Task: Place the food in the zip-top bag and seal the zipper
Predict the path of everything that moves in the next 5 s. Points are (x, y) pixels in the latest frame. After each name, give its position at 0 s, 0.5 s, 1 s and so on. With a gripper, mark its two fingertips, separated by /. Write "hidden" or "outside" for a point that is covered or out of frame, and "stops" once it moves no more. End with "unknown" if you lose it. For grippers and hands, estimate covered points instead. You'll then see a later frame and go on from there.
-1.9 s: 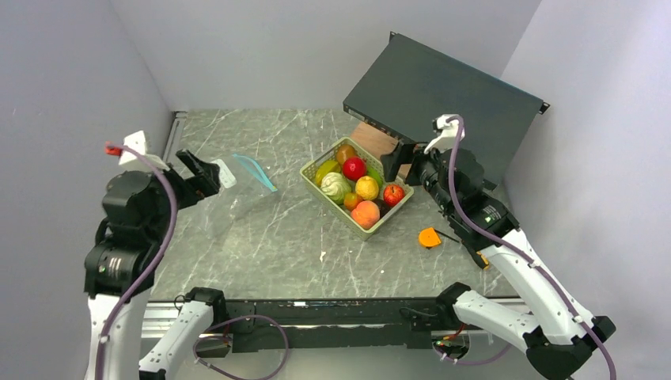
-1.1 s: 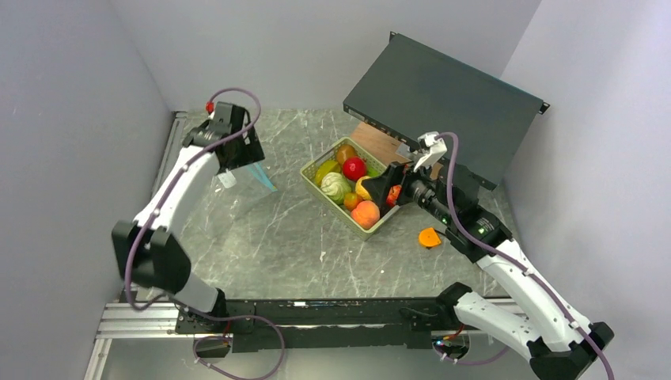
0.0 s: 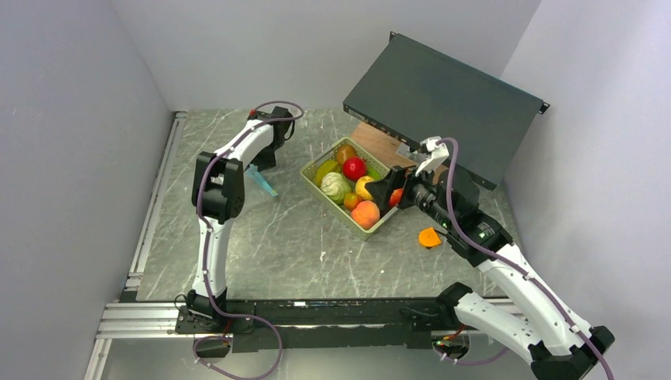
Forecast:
clear zip-top bag with blue zipper: (237, 193) (233, 196) (229, 199) (232, 207) (231, 221) (230, 226) (229, 229) (225, 230) (222, 229) stops
robot's left gripper: (242, 171)/(257, 170) (248, 179)/(250, 179) (241, 181)/(241, 181) (246, 200)/(246, 200) (248, 216)/(248, 216) (249, 219)/(249, 219) (238, 227)/(238, 227) (230, 225)/(242, 222) (219, 217)/(227, 216) (223, 222)/(223, 222) (218, 221)/(218, 221)
robot's right gripper: (367, 183)/(394, 177) (366, 184)/(392, 178) (358, 188)/(384, 182) (303, 206)/(328, 199) (267, 218)/(289, 215) (256, 225)/(270, 223) (257, 229)/(257, 229) (246, 224)/(247, 224) (247, 225)/(247, 225) (246, 226)/(246, 226) (253, 221)/(253, 221)

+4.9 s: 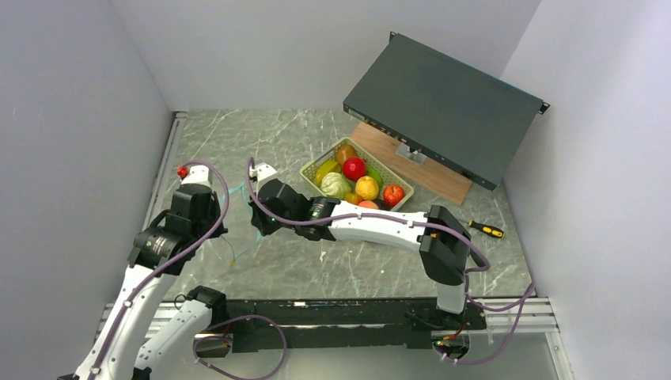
pale green cabbage: (335, 187) (335, 187) (335, 187) (335, 187) (335, 187) (335, 187) (335, 187) (332, 183) (317, 156) (268, 198) (240, 220)
red pomegranate: (354, 168) (354, 168) (354, 168) (354, 168) (354, 168) (354, 168) (354, 168) (352, 170) (344, 178) hidden hidden
robot's right gripper: (253, 222)/(253, 222) (251, 219)/(251, 219) (255, 211)/(275, 199) (308, 173)/(333, 165) (322, 190)/(345, 181) (326, 181)/(349, 175) (323, 183)/(344, 178) (333, 178)/(335, 178) (319, 151)/(321, 151) (260, 207)/(262, 205) (246, 219)/(247, 217)

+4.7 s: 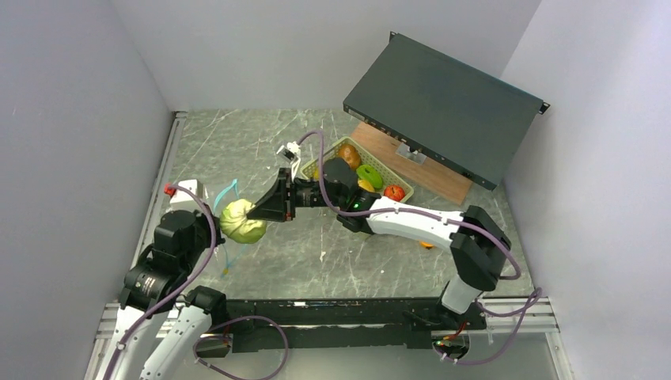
clear zip-top bag with blue zipper: (214, 227) (216, 226) (218, 226) (221, 231) (221, 240) (218, 236) stops
pale green cabbage: (242, 222) (237, 219) (233, 217) (232, 232) (206, 249) (205, 247) (208, 244) stops
robot's left gripper: (219, 219)/(219, 219) (216, 219)/(216, 219) (217, 221)/(217, 221) (218, 220)/(218, 220) (216, 220)/(216, 220) (216, 220)/(216, 220) (208, 221)/(212, 220) (200, 223)/(213, 220) (200, 223)/(200, 223) stops
robot's right gripper: (248, 214)/(249, 211) (247, 216)/(249, 214) (232, 212)/(235, 210) (223, 230)/(237, 219) (240, 221)/(259, 207) (251, 229)/(265, 220) (241, 217)/(241, 217) (242, 221)/(242, 221) (244, 216)/(258, 206) (272, 187)/(296, 171) (319, 183)/(343, 171)

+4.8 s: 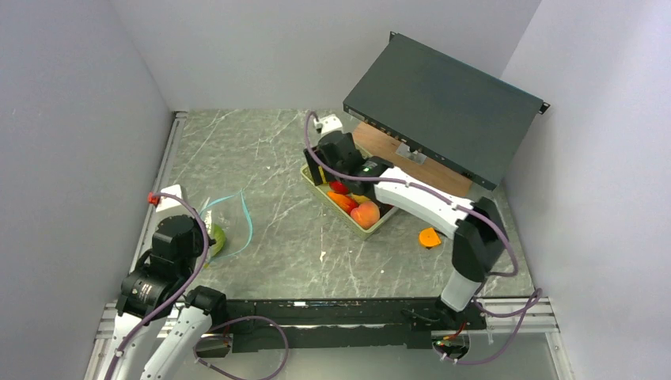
red pomegranate: (341, 182) hidden hidden hidden hidden (251, 208) (232, 229) (228, 235) stops
robot's right gripper: (315, 171)/(340, 161) (324, 184)/(348, 172) (331, 181)/(350, 173) (332, 181)/(349, 173) (301, 172)/(319, 162) (240, 217)/(251, 198) (226, 222)/(242, 202) (235, 215)/(257, 193) (302, 173)/(325, 162) (319, 170)/(344, 175) (322, 168)/(338, 178)

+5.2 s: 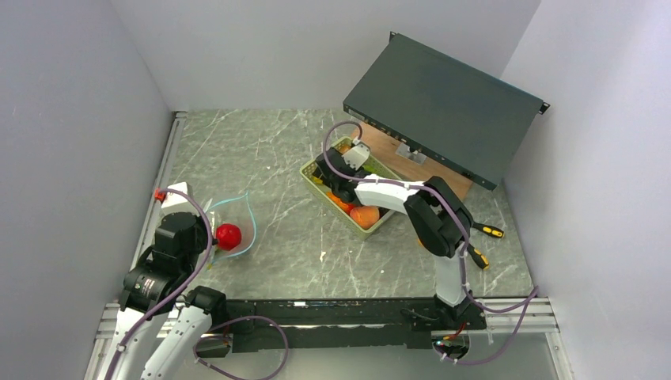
yellow starfruit: (326, 173) hidden (338, 165) (316, 167) (266, 192) (234, 218) (218, 250) stops
robot's right gripper: (321, 169)/(338, 180) (322, 170)/(336, 179) (331, 173)/(342, 178) (317, 167)/(330, 166) (255, 208)/(265, 198) (233, 234)/(242, 222) (228, 231)/(244, 212) (253, 221)/(269, 207) (302, 177)/(322, 171) (336, 177)/(353, 173) (332, 185)/(345, 180)

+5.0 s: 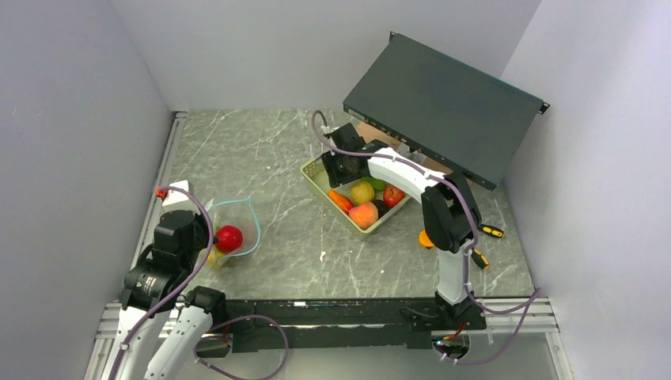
clear zip-top bag with blue zipper: (223, 233) (223, 233) (223, 233) (223, 233) (223, 233) (223, 233) (223, 233) (223, 233) (225, 235) (261, 248) (266, 246)
red pomegranate: (229, 238) (229, 238) (229, 238) (229, 238) (229, 238) (229, 238) (229, 238) (228, 238) (230, 241) (277, 248) (286, 247)
yellow starfruit: (216, 254) (216, 254) (216, 254) (216, 254) (216, 254) (216, 254) (216, 254) (216, 254) (219, 254) (265, 266) (276, 267)
orange-red mango: (342, 200) (342, 201) (343, 201) (343, 203) (343, 202) (338, 194) (321, 178) (244, 213) (235, 224) (250, 215) (260, 223)
robot's left gripper: (209, 221)/(209, 221) (209, 221)/(209, 221) (209, 221)/(209, 221) (209, 221)/(209, 221) (209, 221)/(209, 221) (209, 221)/(209, 221) (210, 221)/(210, 221) (210, 221)/(210, 221) (208, 221)/(208, 221) (237, 214)/(237, 214) (238, 220)/(238, 220)
robot's right gripper: (332, 185)/(345, 180) (327, 196)/(340, 190) (328, 195)/(345, 188) (332, 199)/(348, 191) (331, 204)/(346, 197) (330, 191)/(339, 186) (316, 161)/(325, 157) (238, 207)/(243, 196) (227, 226)/(230, 214) (241, 218)/(245, 204) (252, 225)/(256, 211)

